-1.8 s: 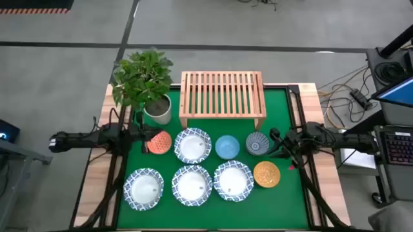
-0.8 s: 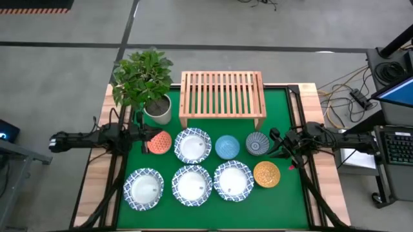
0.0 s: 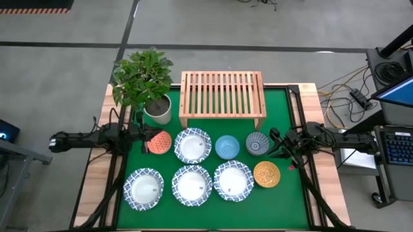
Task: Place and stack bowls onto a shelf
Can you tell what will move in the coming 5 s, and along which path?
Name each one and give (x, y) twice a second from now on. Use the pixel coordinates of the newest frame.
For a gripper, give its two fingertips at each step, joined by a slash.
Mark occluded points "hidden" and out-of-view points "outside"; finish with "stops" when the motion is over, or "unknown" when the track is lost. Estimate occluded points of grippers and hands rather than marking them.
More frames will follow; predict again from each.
robot's left gripper: (163, 130)/(163, 130) (163, 130)/(163, 130) (158, 124)/(158, 124) (151, 119)/(151, 120) (156, 118)/(156, 118) (175, 137)/(175, 137) (175, 164)/(175, 164) (182, 182)/(182, 182) (195, 176)/(195, 176) (201, 155)/(203, 161) (201, 156)/(203, 161)
robot's right gripper: (267, 158)/(266, 155) (267, 158)/(266, 155) (268, 157)/(266, 155) (269, 156)/(267, 153) (263, 130)/(263, 127) (261, 124)/(261, 121) (255, 126)/(255, 123) stops

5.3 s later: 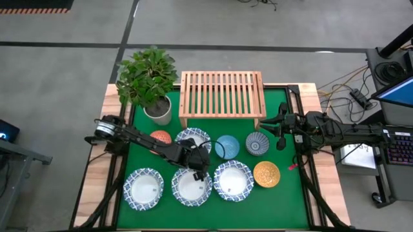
blue and white patterned plate: (193, 146) (193, 146) (197, 143) (206, 136) (212, 122) (209, 107) (206, 101) (203, 94) (201, 91) stops
robot's left gripper: (200, 157)/(202, 161) (201, 159)/(201, 159) (199, 159)/(199, 159) (208, 158)/(208, 158) (214, 137)/(214, 137) (210, 108)/(210, 108) (207, 99)/(207, 99) (207, 99)/(208, 102) (206, 98)/(208, 105) (203, 97)/(205, 102) (205, 109)/(205, 110)

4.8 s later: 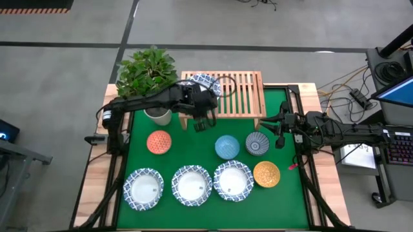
robot's left gripper: (204, 109)/(204, 110) (205, 119)/(206, 120) (207, 143)/(207, 144) (200, 154)/(200, 155) (186, 151)/(186, 152) (185, 153)/(184, 154) (186, 159)/(186, 160) (180, 161)/(180, 162) stops
robot's right gripper: (256, 124)/(256, 122) (256, 125)/(256, 122) (256, 126)/(256, 123) (255, 130)/(255, 127) (247, 136)/(247, 134) (236, 150)/(235, 148) (233, 161)/(233, 158) (233, 166)/(233, 163) (226, 161)/(227, 154) (219, 160)/(221, 152) (218, 158)/(220, 152)

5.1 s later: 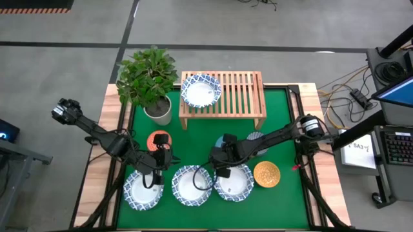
light blue bowl: (227, 147) (227, 147) (224, 144) (231, 129) (237, 113) (239, 101) (240, 89) stops
robot's right gripper: (218, 158)/(220, 151) (218, 157)/(219, 152) (219, 155)/(219, 155) (218, 167)/(218, 167) (231, 126)/(231, 126) (236, 103)/(236, 102) (234, 102)/(234, 102) (233, 101)/(233, 101) (234, 99)/(235, 96) (232, 96)/(233, 93) (227, 107)/(228, 103)

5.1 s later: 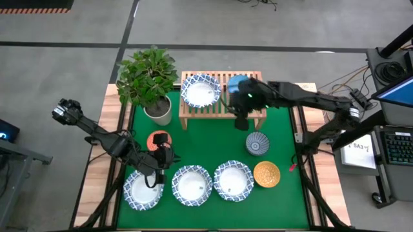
coral patterned bowl: (159, 142) (159, 142) (159, 142) (159, 142) (159, 142) (159, 142) (159, 142) (162, 143) (169, 145) (193, 143) (219, 123)
robot's left gripper: (181, 159)/(181, 160) (181, 156)/(181, 157) (168, 155)/(168, 155) (165, 157)/(165, 157) (164, 154)/(168, 157) (165, 147)/(169, 151) (167, 146)/(171, 150) (171, 149)/(171, 149) (174, 154)/(174, 154) (198, 162)/(198, 162) (219, 138)/(219, 138)
robot's right gripper: (227, 111)/(228, 107) (238, 140)/(238, 137) (244, 143)/(244, 139) (248, 141)/(248, 138) (251, 141)/(251, 138) (252, 142)/(251, 139) (252, 142)/(252, 139) (252, 143)/(252, 140) (252, 143)/(252, 140) (254, 144)/(253, 141) (258, 144)/(258, 141)

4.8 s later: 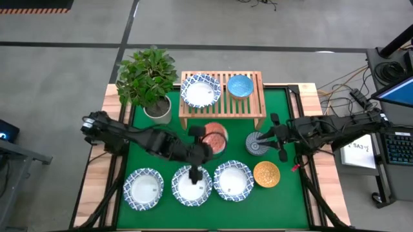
coral patterned bowl: (214, 137) (228, 101) (232, 77) (236, 77) (236, 77) (234, 81) stops
robot's left gripper: (214, 151)/(214, 151) (230, 114)/(230, 114) (236, 91)/(236, 92) stops

